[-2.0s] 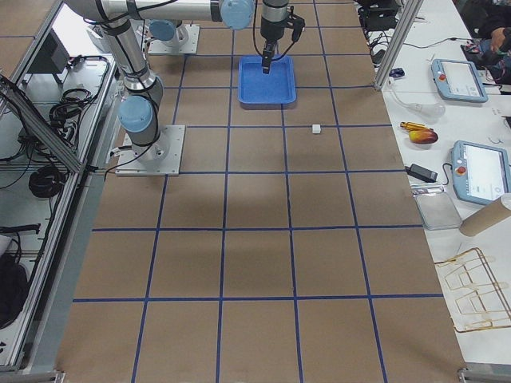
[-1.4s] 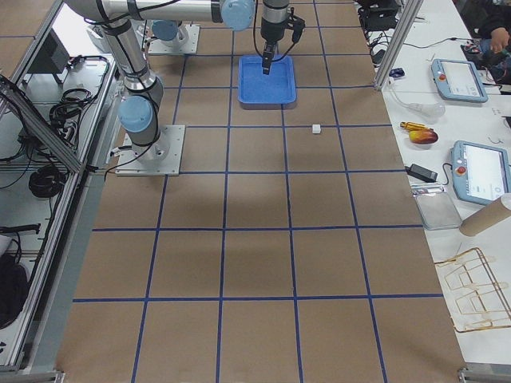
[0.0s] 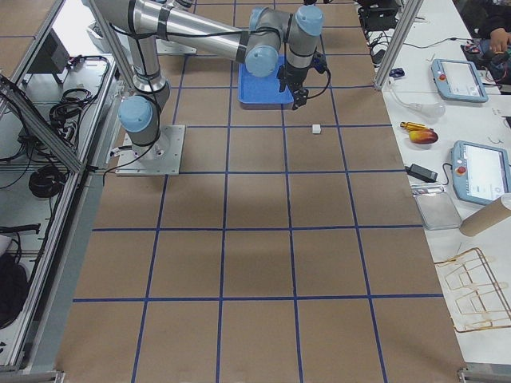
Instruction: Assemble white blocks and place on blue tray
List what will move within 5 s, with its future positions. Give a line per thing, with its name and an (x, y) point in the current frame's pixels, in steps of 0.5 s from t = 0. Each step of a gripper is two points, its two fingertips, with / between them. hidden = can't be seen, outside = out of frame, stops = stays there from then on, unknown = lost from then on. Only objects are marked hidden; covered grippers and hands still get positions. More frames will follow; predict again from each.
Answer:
white block: hidden hidden hidden (301, 29) (299, 30) (291, 33) (284, 37) (277, 43) (273, 58) (269, 71) (266, 75)
robot's left gripper: (303, 18)/(304, 28) (301, 23)/(302, 32) (300, 26)/(301, 33) (300, 27)/(300, 32) (300, 26)/(300, 30) (295, 20)/(295, 24) (284, 25)/(284, 29) (276, 42)/(276, 46) (272, 58)/(272, 63) (267, 68)/(268, 73) (265, 72)/(266, 77)
robot's right gripper: (282, 93)/(294, 110) (287, 105)/(303, 120) (295, 117)/(316, 126) (298, 126)/(319, 131) (296, 127)/(317, 133) (302, 133)/(323, 138) (307, 135)/(328, 136) (305, 135)/(326, 136) (307, 134)/(327, 135) (306, 131)/(325, 130) (306, 130)/(324, 130)

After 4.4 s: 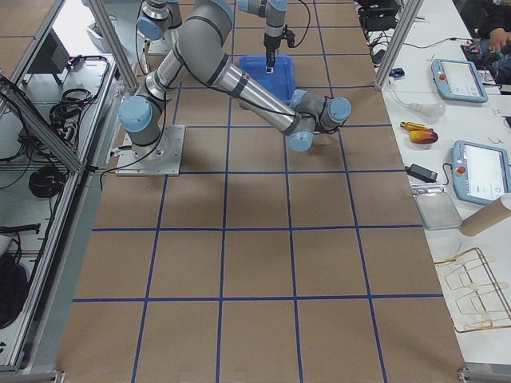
white block: hidden hidden hidden hidden hidden (315, 122) (299, 109) (282, 95) (275, 89) (272, 85) (272, 84)
robot's left gripper: (268, 67)/(269, 71) (265, 71)/(266, 76) (263, 75)/(264, 79) (263, 73)/(265, 81) (274, 60)/(276, 68) (276, 55)/(279, 61) (271, 63)/(272, 64) (268, 67)/(268, 67) (266, 70)/(266, 70) stops
robot's right gripper: (306, 132)/(326, 132) (306, 130)/(325, 129) (306, 130)/(323, 130) (306, 130)/(322, 131) (309, 131)/(318, 132) (311, 129)/(319, 130) (298, 110)/(306, 111) (274, 95)/(283, 96) (267, 89)/(275, 89) (270, 87)/(278, 87) (269, 85)/(276, 84)

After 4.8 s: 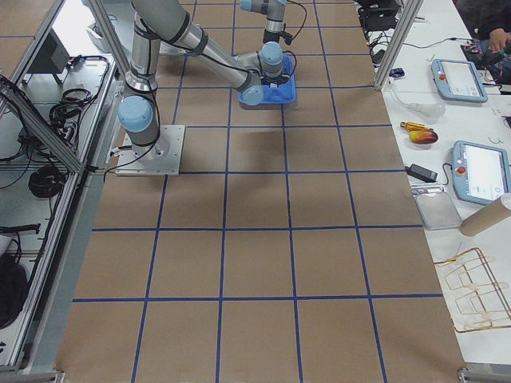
robot's left gripper: (266, 72)/(266, 72) (265, 73)/(265, 73) (265, 73)/(265, 74) (265, 74)/(265, 74) (265, 74)/(265, 74) (265, 74)/(265, 74) (265, 74)/(265, 74) (265, 74)/(265, 74) (264, 74)/(264, 74) (265, 73)/(265, 73) (272, 63)/(272, 63)
robot's right gripper: (270, 86)/(277, 86) (267, 85)/(274, 85) (263, 85)/(270, 85) (261, 85)/(268, 85) (260, 84)/(267, 85) (259, 84)/(267, 85) (257, 81)/(274, 84) (259, 78)/(276, 87) (276, 74)/(291, 88) (284, 65)/(290, 83) (285, 63)/(285, 79)

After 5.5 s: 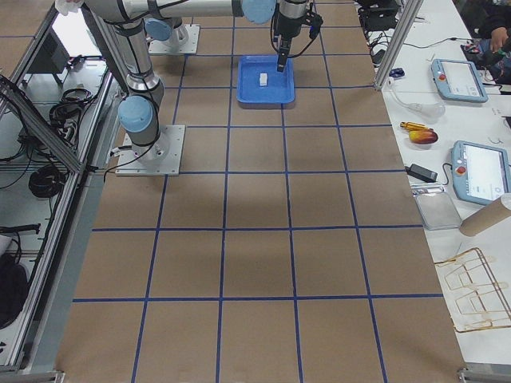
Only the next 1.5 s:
robot's left gripper: (275, 42)/(275, 42) (272, 20)/(272, 21) outside/(268, 4) outside

